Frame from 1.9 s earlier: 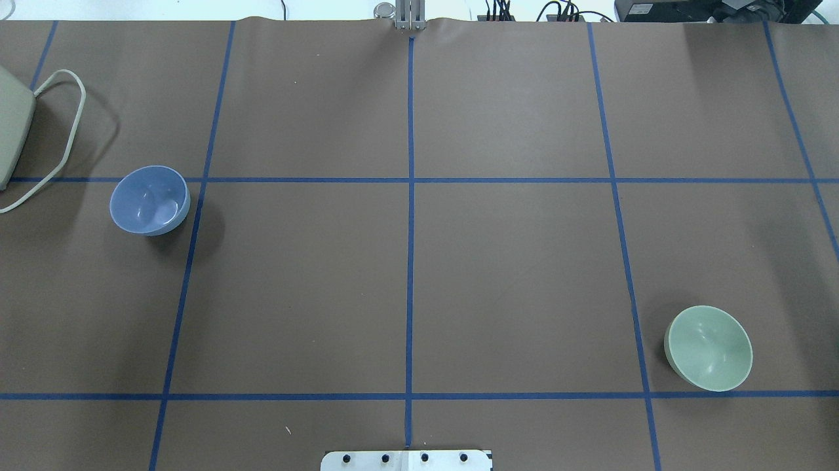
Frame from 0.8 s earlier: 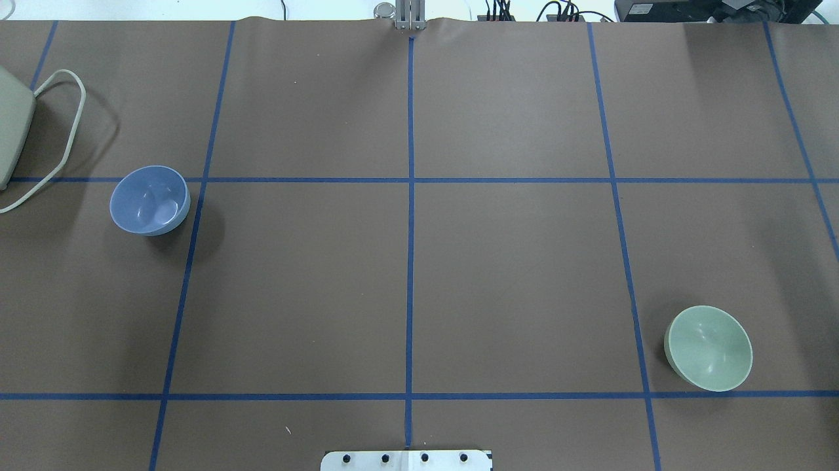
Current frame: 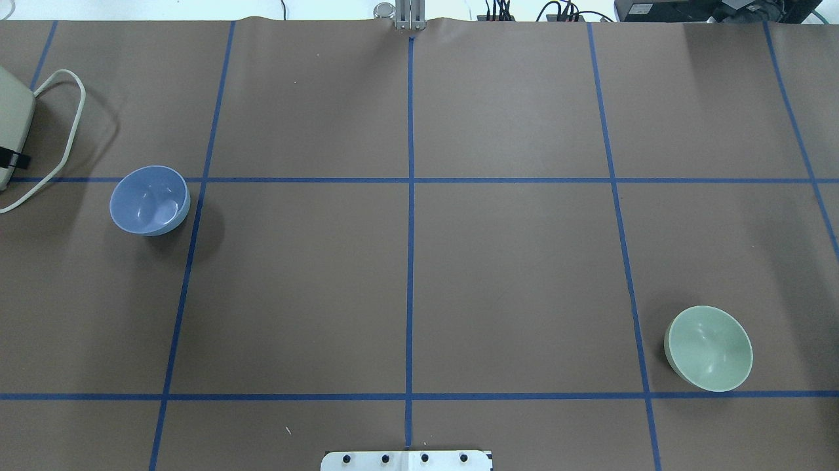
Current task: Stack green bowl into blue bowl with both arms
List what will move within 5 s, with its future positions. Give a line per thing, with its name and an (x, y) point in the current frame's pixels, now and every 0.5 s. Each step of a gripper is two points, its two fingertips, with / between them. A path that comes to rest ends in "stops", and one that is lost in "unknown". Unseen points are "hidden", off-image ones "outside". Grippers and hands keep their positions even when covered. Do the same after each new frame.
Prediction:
blue bowl: (149, 200) (149, 200) (149, 200) (188, 196) (232, 191) (275, 186) (339, 210) (403, 236) (412, 239) stops
robot's left gripper: outside/(22, 161) (63, 175)/(109, 185) (109, 187)/(128, 192) (133, 191)/(135, 191) (173, 173)/(175, 173) (242, 182)/(245, 182) (337, 218)/(340, 218) (374, 235)/(378, 235) (358, 225)/(386, 228) (237, 157)/(288, 169) (40, 92)/(91, 112)
robot's right gripper: outside outside outside outside outside outside outside outside outside (832, 193)/outside (799, 251)/outside

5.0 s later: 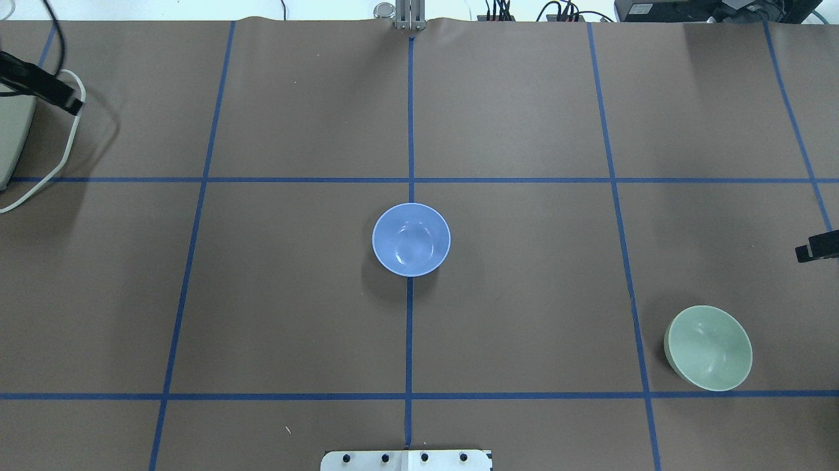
green bowl: (708, 348) (708, 348) (708, 348) (706, 344) (702, 334) (699, 326) (641, 236) (497, 195) (438, 210) (407, 227) (408, 231)
robot's left gripper: (29, 89)/(80, 110) outside outside outside outside outside outside outside outside stops
robot's right gripper: (798, 253)/outside (773, 290)/(827, 284) (736, 310)/(780, 305) (724, 324)/(757, 318) (726, 332)/(735, 330) (727, 310)/(729, 310) (677, 241)/(680, 241) (527, 201)/(529, 202) (451, 222)/(453, 222) (442, 239)/(444, 240) (443, 244)/(446, 244)

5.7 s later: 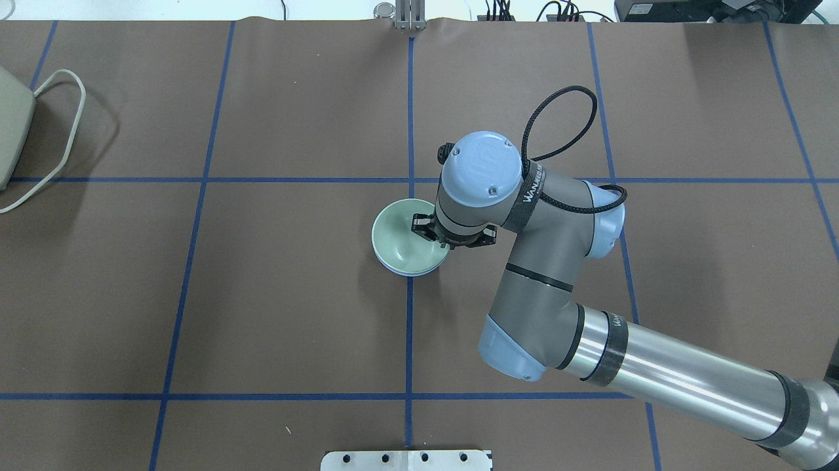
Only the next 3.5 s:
robot's right gripper: (441, 241)/(451, 243) (459, 168)/(507, 177) (615, 95)/(666, 98) (792, 148)/outside outside outside stops

